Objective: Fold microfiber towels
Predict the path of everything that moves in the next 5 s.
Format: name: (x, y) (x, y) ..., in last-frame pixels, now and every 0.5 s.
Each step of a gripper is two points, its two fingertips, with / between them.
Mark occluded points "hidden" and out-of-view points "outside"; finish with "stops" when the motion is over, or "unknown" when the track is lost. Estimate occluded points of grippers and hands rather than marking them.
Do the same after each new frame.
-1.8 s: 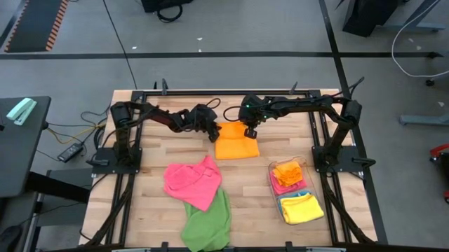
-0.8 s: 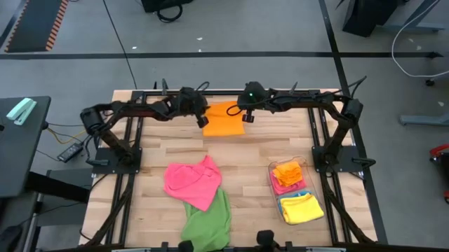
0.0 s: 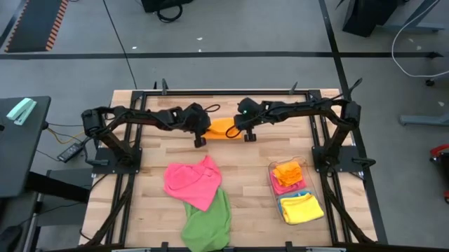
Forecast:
orange microfiber towel: (222, 129) (220, 133) (218, 136) (217, 135) (218, 135) (219, 136) (219, 136) (217, 138) (215, 139) (219, 139) (219, 140)
robot's left gripper: (210, 130)/(210, 130) (205, 134)/(206, 136) (201, 135)/(202, 140) (204, 130)/(206, 136) (202, 129)/(203, 134) (201, 133)/(202, 137) (206, 132)/(207, 137) (209, 130)/(211, 134) (203, 133)/(204, 137) (199, 134)/(201, 141) (196, 136)/(199, 144)
robot's right gripper: (238, 125)/(238, 124) (237, 139)/(237, 137) (239, 147)/(238, 141) (240, 134)/(239, 129) (233, 128)/(233, 122) (227, 133)/(228, 128) (229, 146)/(229, 142) stops

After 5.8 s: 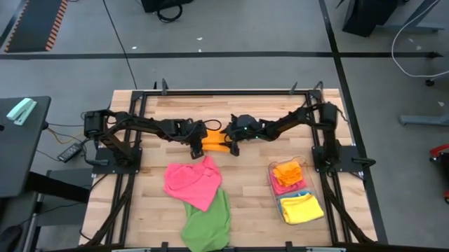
orange microfiber towel: (220, 141) (220, 141) (220, 141) (222, 140) (224, 140) (223, 141) (222, 141) (221, 140) (222, 142) (224, 145) (226, 149)
robot's left gripper: (200, 137)/(202, 144) (198, 138)/(200, 145) (197, 141)/(199, 148) (204, 142)/(205, 148) (207, 127)/(209, 132) (203, 131)/(204, 136) (202, 134)/(203, 138) (201, 134)/(202, 139) (214, 134)/(215, 139) (219, 142)/(220, 146) (222, 146)/(222, 149)
robot's right gripper: (219, 144)/(219, 133) (223, 145)/(224, 135) (229, 131)/(232, 120) (239, 131)/(242, 121) (239, 150)/(240, 140) (233, 156)/(233, 145) (227, 163)/(224, 151) (226, 156)/(224, 148) (226, 155)/(226, 155) (228, 158)/(227, 157) (233, 159)/(233, 159)

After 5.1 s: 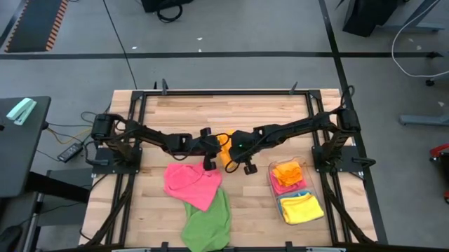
robot's right gripper: (234, 161)/(234, 160) (234, 160)/(234, 160) (233, 161)/(233, 161) (233, 160)/(233, 160) (231, 150)/(230, 150) (228, 143)/(228, 142) (226, 138)/(226, 137) (225, 140)/(225, 133) (222, 132)/(222, 124) (227, 147)/(225, 140) (232, 150)/(229, 143)

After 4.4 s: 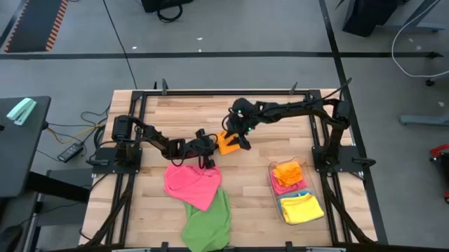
robot's right gripper: (226, 144)/(224, 137) (229, 146)/(227, 139) (230, 143)/(228, 136) (222, 138)/(222, 132) (223, 139)/(224, 135) (223, 140)/(223, 136) (223, 140)/(223, 136) (222, 140)/(222, 136) (230, 148)/(229, 144) (227, 140)/(227, 135) (231, 136)/(233, 127)

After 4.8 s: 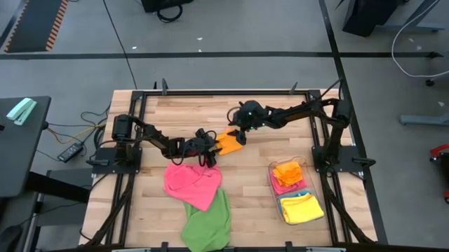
orange microfiber towel: (228, 141) (228, 142) (230, 144) (234, 147) (238, 151) (242, 158) (255, 175) (265, 187) (283, 201) (297, 207) (301, 209)
robot's right gripper: (227, 135)/(228, 126) (232, 140)/(233, 132) (231, 144)/(231, 140) (234, 142)/(234, 141) (240, 145)/(240, 144) (242, 149)/(242, 148) (254, 166)/(253, 165) (264, 180)/(264, 179) (286, 196)/(285, 195) (300, 201)/(299, 200) (304, 205)/(304, 203)

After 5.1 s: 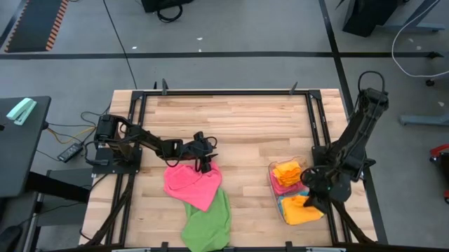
robot's left gripper: (216, 148)/(218, 154) (216, 148)/(218, 154) (216, 150)/(218, 156) (217, 152)/(219, 158) (217, 160)/(218, 165) (215, 161)/(216, 167) (205, 161)/(206, 169) (206, 160)/(203, 167) (204, 173)/(203, 180) (184, 185)/(185, 192) (174, 183)/(175, 189)
robot's right gripper: (304, 206)/(304, 204) (308, 210)/(310, 203) (308, 200)/(311, 192) (307, 182)/(311, 173) (286, 161)/(289, 151) (266, 169)/(267, 159) (250, 168)/(251, 159) (237, 168)/(237, 159) (236, 167)/(235, 158) (235, 164)/(234, 155) (234, 164)/(233, 155)

